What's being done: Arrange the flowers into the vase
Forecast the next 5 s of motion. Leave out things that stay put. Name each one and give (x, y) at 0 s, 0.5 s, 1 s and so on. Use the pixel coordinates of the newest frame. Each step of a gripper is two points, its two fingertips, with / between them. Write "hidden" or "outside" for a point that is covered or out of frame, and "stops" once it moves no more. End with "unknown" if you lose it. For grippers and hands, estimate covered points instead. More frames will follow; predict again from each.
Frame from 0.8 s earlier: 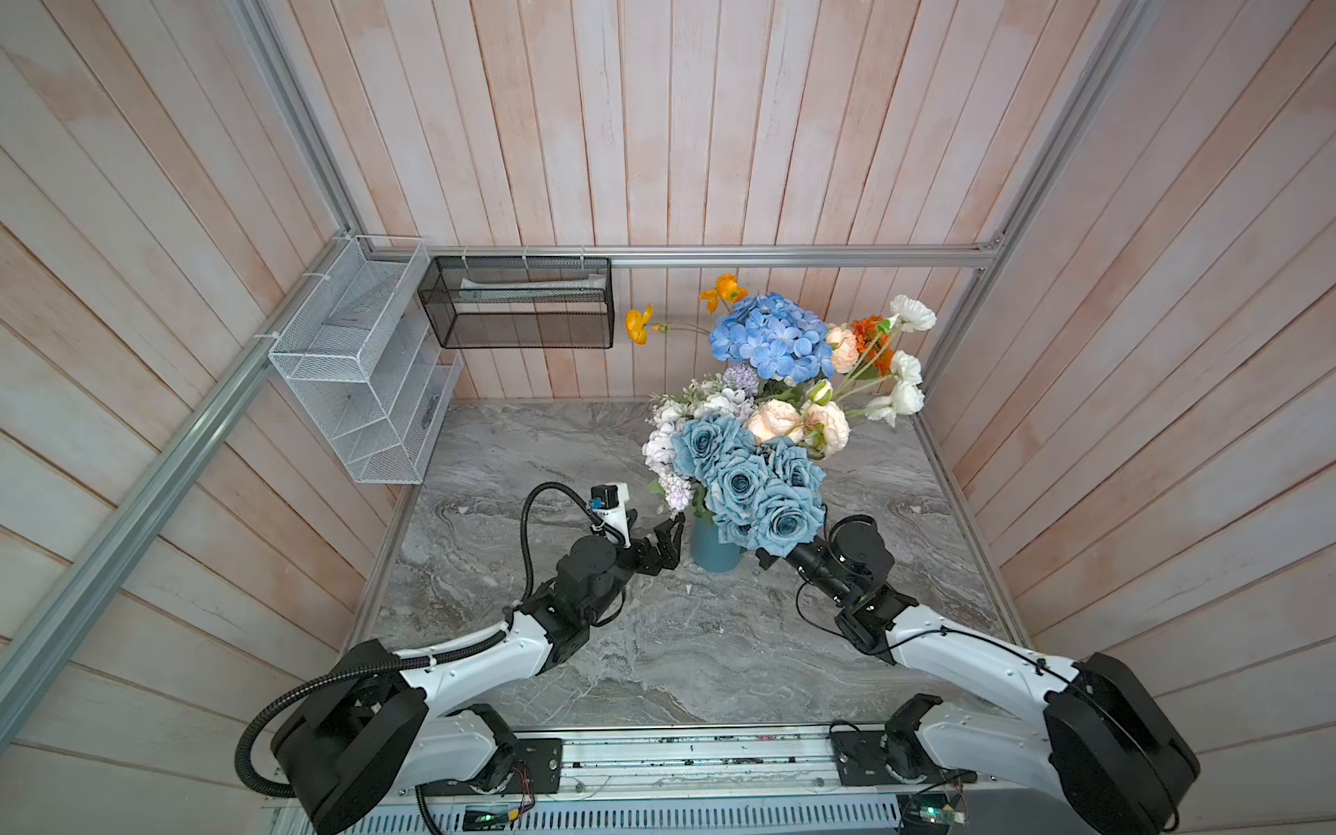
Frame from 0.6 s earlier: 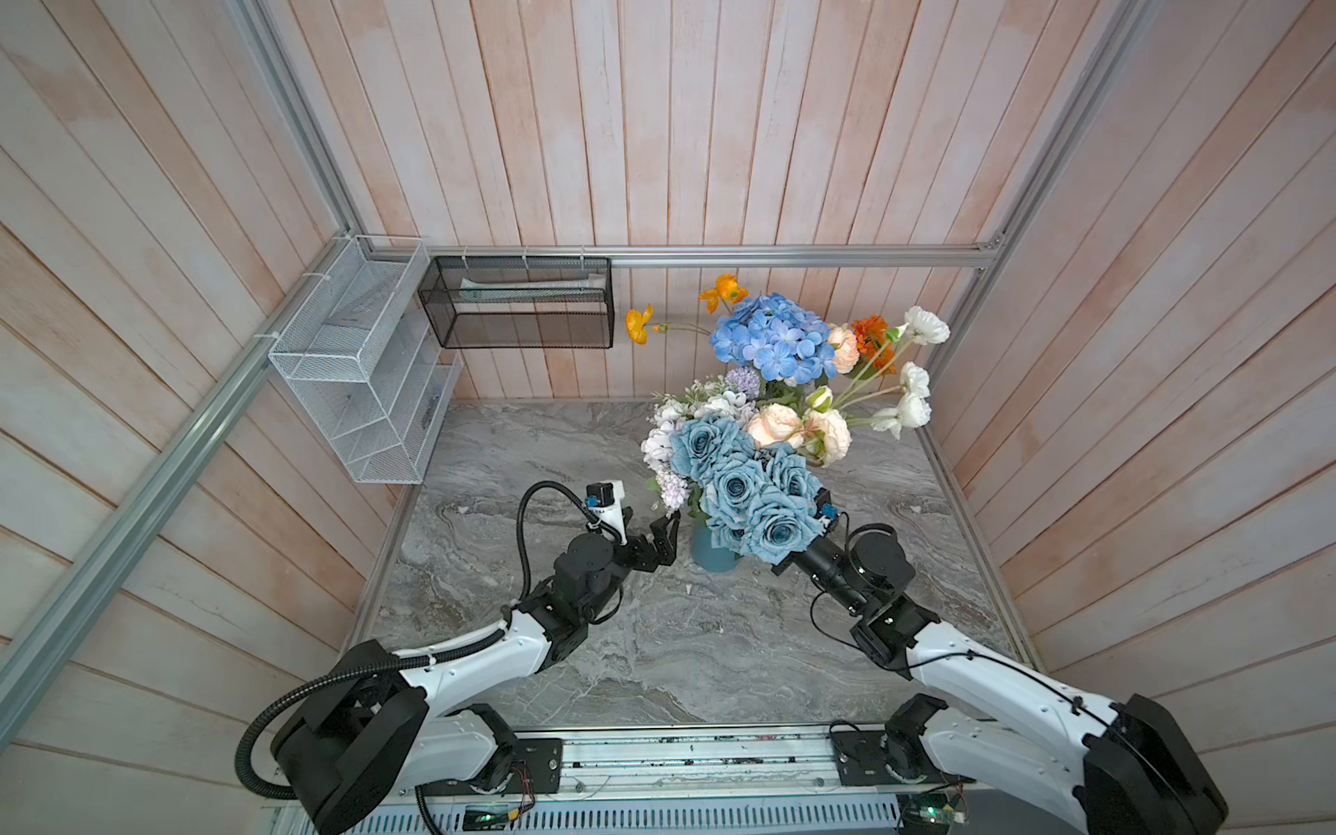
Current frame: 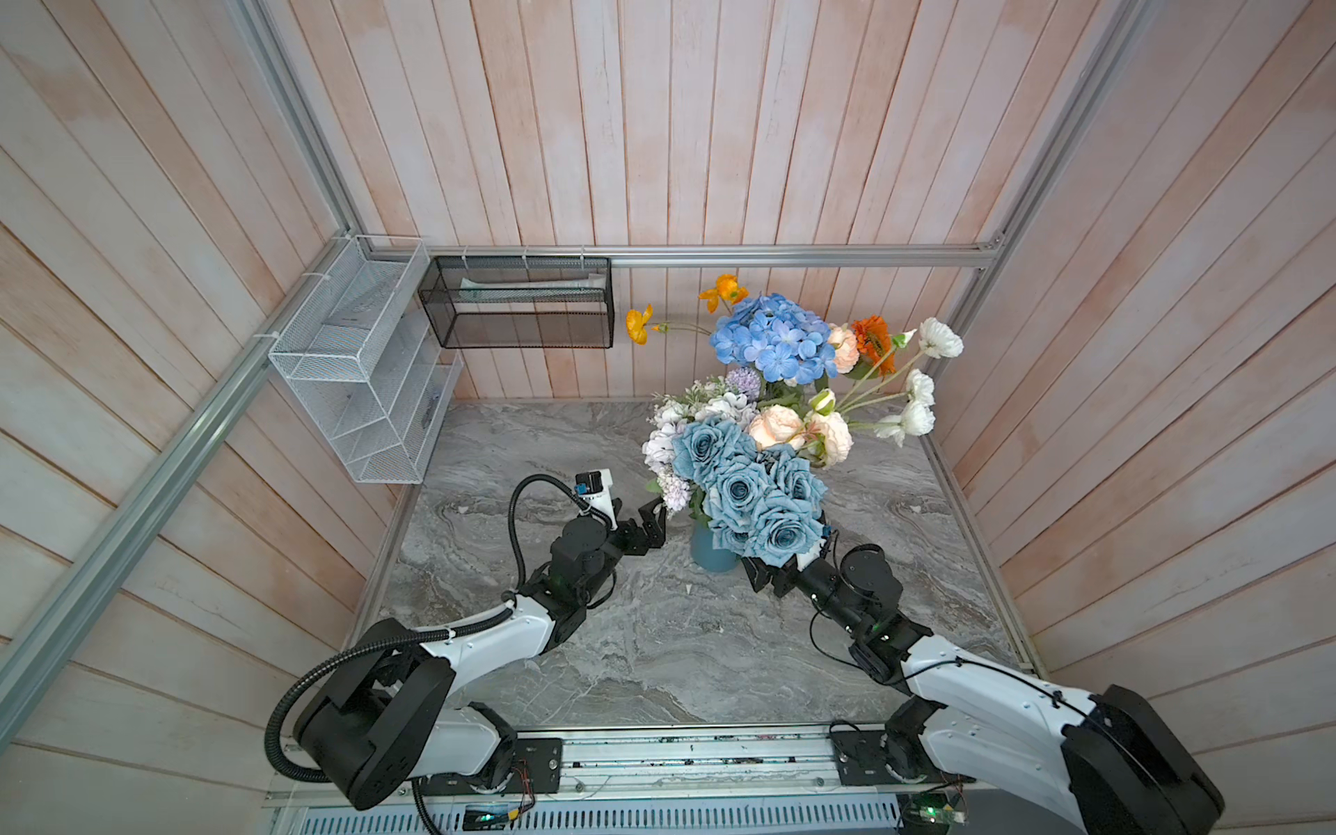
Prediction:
teal vase holding flowers: (716, 536) (716, 536) (716, 536) (717, 536) (720, 536) (683, 526) (622, 499) (612, 488) stops
white flower stem: (856, 420) (856, 420) (856, 420) (852, 415) (842, 402) (797, 397) (733, 392) (714, 390) stops
robot's left gripper: (621, 501)/(665, 499) (638, 491)/(681, 491) (658, 473)/(700, 477) (667, 473)/(707, 482) (645, 472)/(688, 479) (537, 495)/(586, 485) (507, 518)/(556, 502) (506, 521)/(555, 504) (508, 521)/(556, 504) (507, 521)/(555, 504) (490, 528)/(541, 510)
robot's right gripper: (735, 542)/(776, 514) (721, 521)/(761, 492) (717, 521)/(752, 487) (703, 514)/(732, 478) (702, 513)/(726, 481) (658, 502)/(680, 469) (591, 474)/(615, 443) (577, 460)/(607, 433) (579, 463)/(616, 430) (593, 465)/(629, 432) (648, 505)/(685, 468)

